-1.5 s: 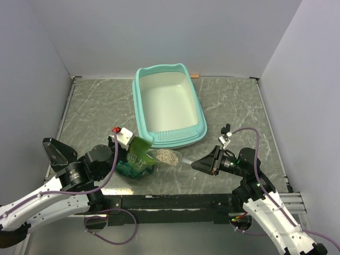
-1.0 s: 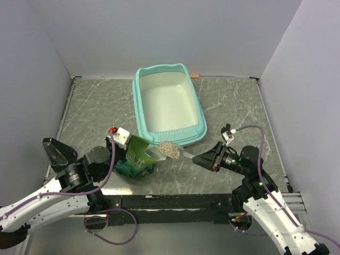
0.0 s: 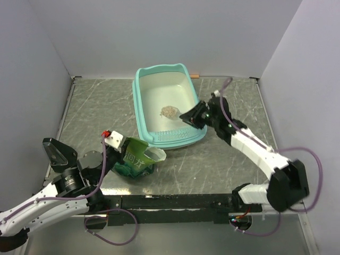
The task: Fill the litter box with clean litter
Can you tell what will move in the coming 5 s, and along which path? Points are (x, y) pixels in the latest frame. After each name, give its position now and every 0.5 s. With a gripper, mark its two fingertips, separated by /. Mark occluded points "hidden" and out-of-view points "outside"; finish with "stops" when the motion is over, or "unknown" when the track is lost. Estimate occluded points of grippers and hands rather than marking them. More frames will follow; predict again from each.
clear plastic scoop: (173, 113) (177, 116) (181, 118) (178, 136) (164, 151) (153, 155) (147, 159) hidden hidden (152, 162) (156, 162)
robot's right gripper: (181, 116)/(183, 119) (184, 98)/(188, 99) (184, 107)/(188, 106) (193, 143)/(196, 141) (179, 152)/(182, 151) (164, 153)/(167, 153) (150, 155)/(154, 155) (144, 163)/(147, 164) (151, 165)/(152, 166) (162, 167)/(163, 168) (171, 168)/(172, 169)

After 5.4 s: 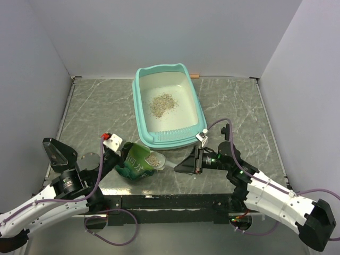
clear plastic scoop: (159, 161) (163, 162) (167, 163) (172, 161) (175, 152) (174, 135) (174, 113) (182, 93) (185, 120) (175, 141) (163, 157)
robot's right gripper: (174, 169)/(175, 169) (180, 172)/(180, 172) (185, 174)/(185, 175) (189, 173)/(189, 175) (191, 166)/(192, 167) (182, 146)/(184, 148) (175, 116)/(177, 118) (185, 111)/(189, 110) (194, 129)/(198, 127) (188, 153)/(191, 151) (180, 161)/(183, 160)

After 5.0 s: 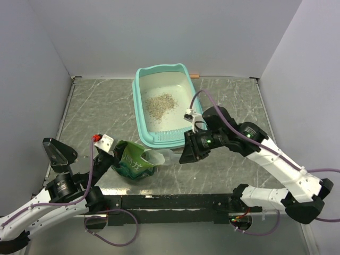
clear plastic scoop: (164, 157) (152, 155) (151, 150) (152, 148) (152, 147) (152, 147) (152, 148) (154, 150) (152, 152) hidden hidden
robot's left gripper: (126, 142)/(126, 142) (127, 143)/(127, 143) (126, 142)/(126, 142) (126, 142)/(126, 142) (126, 142)/(126, 142) (126, 142)/(126, 142) (126, 142)/(126, 142) (129, 146)/(129, 146) (132, 146)/(132, 146) (133, 146)/(133, 146) (134, 148)/(134, 148)
robot's right gripper: (180, 161)/(183, 160) (163, 159)/(167, 158) (164, 151)/(168, 151) (164, 150)/(168, 150) (164, 149)/(168, 150) (165, 147)/(171, 148) (164, 146)/(168, 147) (163, 146)/(166, 145) (151, 155)/(154, 154) (144, 162)/(147, 162) (149, 166)/(151, 167)

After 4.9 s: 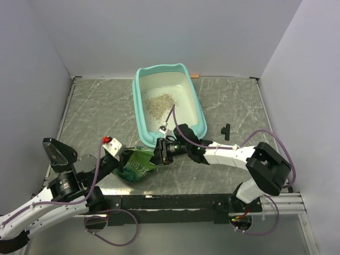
clear plastic scoop: hidden (154, 161) (158, 161) (164, 163) (167, 164) (172, 166) (174, 167) (176, 165) (179, 161) (181, 155) (178, 132)
robot's right gripper: (146, 165)/(148, 166) (158, 166)/(160, 167) (172, 166)/(173, 167) (179, 168)/(180, 169) (184, 171)/(185, 172) (189, 174)/(190, 175) (192, 175)/(193, 176) (194, 175)/(194, 177) (195, 173)/(195, 174) (201, 166)/(201, 167) (191, 143)/(191, 145)

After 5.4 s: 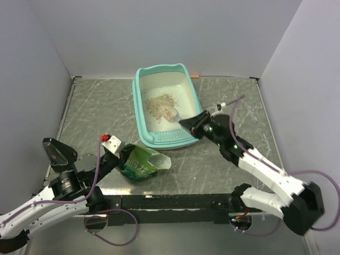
clear plastic scoop: (173, 115) (179, 103) (187, 99) hidden (215, 113) stops
robot's right gripper: (180, 121)/(182, 124) (181, 102)/(185, 103) (183, 107)/(187, 106) (216, 101)/(221, 101) (216, 113)/(220, 114) (207, 117)/(216, 119) (216, 118)/(228, 120) (222, 128)/(232, 129) stops

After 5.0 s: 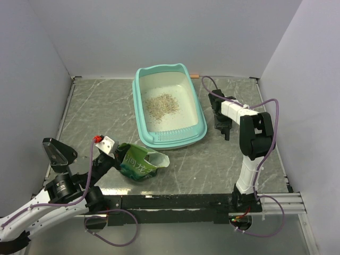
black bag clip: (226, 132) (228, 131) (225, 121) (224, 126) (224, 139) (220, 151) stops
robot's left gripper: (129, 145)/(129, 145) (129, 145)/(129, 145) (129, 144)/(130, 145) (114, 132)/(118, 134) (110, 135)/(114, 137) (110, 138)/(117, 141) (112, 140)/(120, 145) (124, 141)/(136, 148) (127, 136)/(140, 144) (125, 132)/(137, 141) (128, 133)/(140, 142)
robot's right gripper: (222, 130)/(229, 130) (228, 129)/(228, 129) (229, 122)/(229, 122) (212, 118)/(212, 118) (225, 132)/(225, 132) (221, 149)/(222, 149) (212, 145)/(222, 144) (199, 139)/(211, 135) (193, 139)/(205, 136) (185, 153)/(197, 149) (180, 151)/(192, 148)

